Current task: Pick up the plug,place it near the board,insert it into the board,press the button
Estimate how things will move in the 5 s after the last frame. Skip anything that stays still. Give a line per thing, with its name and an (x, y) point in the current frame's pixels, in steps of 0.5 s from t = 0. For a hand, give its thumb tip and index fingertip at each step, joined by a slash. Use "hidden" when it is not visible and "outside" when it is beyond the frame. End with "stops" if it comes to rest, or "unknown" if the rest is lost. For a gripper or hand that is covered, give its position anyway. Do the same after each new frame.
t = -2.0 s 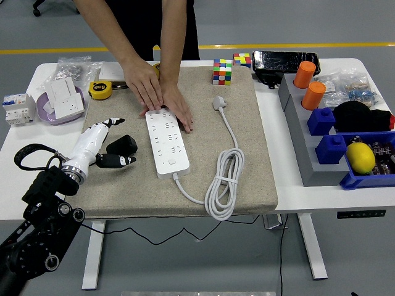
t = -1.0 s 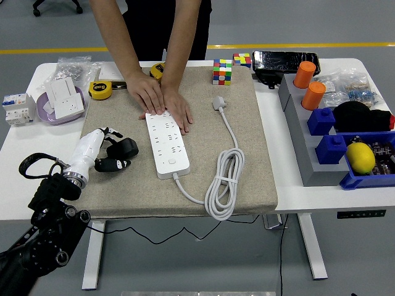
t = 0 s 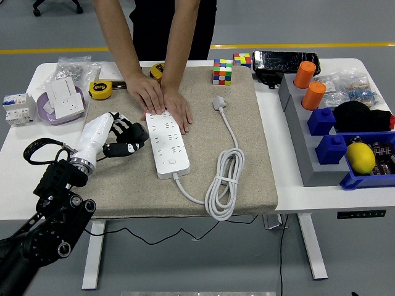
black power adapter plug: (133, 136) (150, 132) (147, 133) (147, 133) (147, 134) (147, 134) (147, 137) stops
white and black robot hand: (144, 144)/(133, 127) (158, 143)/(152, 123) (154, 143)/(149, 123) (154, 144)/(149, 124) (154, 144)/(150, 124) (155, 145)/(150, 125) (153, 147)/(150, 127) (151, 148)/(149, 128) (151, 148)/(150, 128) (152, 148)/(152, 128) (153, 149)/(154, 128)

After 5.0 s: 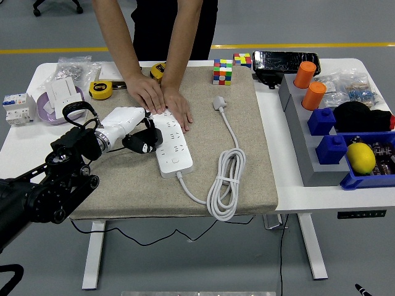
white and black robot hand: (153, 149)/(154, 128) (163, 151)/(159, 120) (164, 126)/(151, 103) (152, 114)/(139, 103) (157, 137)/(146, 125) (165, 141)/(151, 129) (174, 144)/(161, 129) (190, 148)/(177, 128) (194, 148)/(180, 126) (181, 138)/(164, 114) (172, 152)/(152, 129)

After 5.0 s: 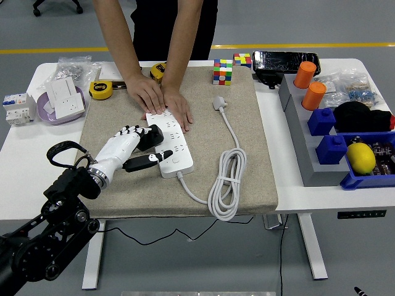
white and black robot hand: (172, 152)/(152, 129) (180, 154)/(159, 129) (188, 140)/(172, 113) (189, 150)/(178, 125) (172, 170)/(179, 156) (175, 177)/(182, 167) (165, 168)/(173, 159) (168, 170)/(175, 162) (167, 170)/(175, 163) (170, 158)/(178, 148) (189, 142)/(193, 130)

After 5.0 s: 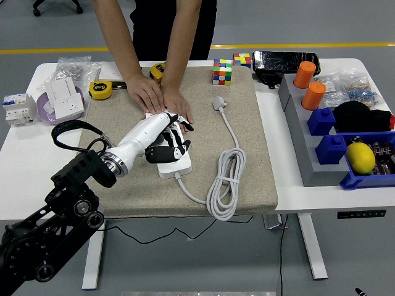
white and black robot hand: (189, 142)/(193, 130) (200, 160)/(189, 110) (186, 167)/(184, 131) (173, 168)/(178, 150) (166, 170)/(175, 159) (165, 173)/(174, 160) (167, 165)/(175, 154) (173, 146)/(177, 135) (179, 131)/(171, 109) (164, 134)/(147, 96) (167, 149)/(157, 118)

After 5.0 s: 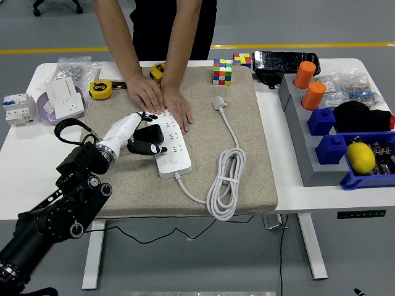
black power adapter plug: (149, 136) (149, 136) (149, 136) (146, 129) (129, 130) (126, 141) (126, 148) stops
white and black robot hand: (167, 149)/(157, 118) (167, 147)/(154, 125) (162, 145)/(153, 125) (159, 137)/(149, 118) (141, 138)/(132, 119) (138, 149)/(130, 129) (139, 154)/(132, 137) (148, 124)/(130, 104) (94, 81)/(109, 74) (36, 76)/(70, 72) (31, 86)/(66, 84)
human hand on the left: (160, 96)/(164, 110) (160, 96)/(164, 110) (160, 96)/(164, 110) (160, 96)/(164, 110) (160, 96)/(164, 110) (160, 96)/(164, 110) (152, 41)/(152, 47) outside outside outside outside
human hand on the right: (142, 120)/(183, 133) (142, 120)/(183, 133) (142, 120)/(183, 133) (142, 120)/(183, 133) (142, 120)/(183, 133) (142, 120)/(183, 133) (141, 119)/(183, 133) (143, 60)/(178, 92) (227, 20)/(232, 29) outside outside

